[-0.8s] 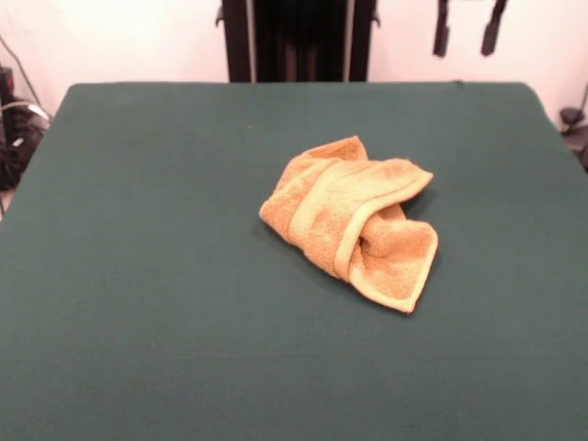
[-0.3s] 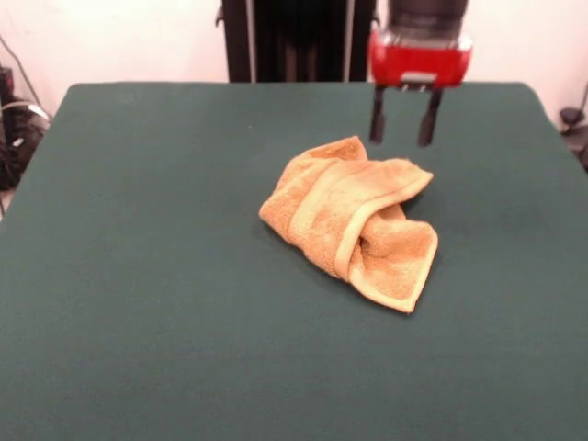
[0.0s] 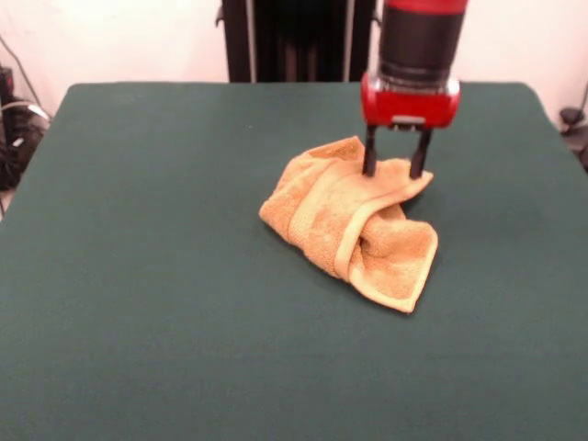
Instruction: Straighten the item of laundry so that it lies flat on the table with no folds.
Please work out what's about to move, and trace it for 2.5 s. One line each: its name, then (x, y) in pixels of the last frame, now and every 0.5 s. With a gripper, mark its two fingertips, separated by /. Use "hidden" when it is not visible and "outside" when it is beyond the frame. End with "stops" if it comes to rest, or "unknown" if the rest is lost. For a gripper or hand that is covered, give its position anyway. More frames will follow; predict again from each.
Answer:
orange towel: (352, 219) (353, 225) (353, 240) (361, 280) (390, 379) (421, 406)
gripper: (411, 176)/(377, 174) (419, 246)/(385, 244) (421, 260)/(386, 258) (429, 306)/(391, 304) (466, 421)/(420, 420) outside

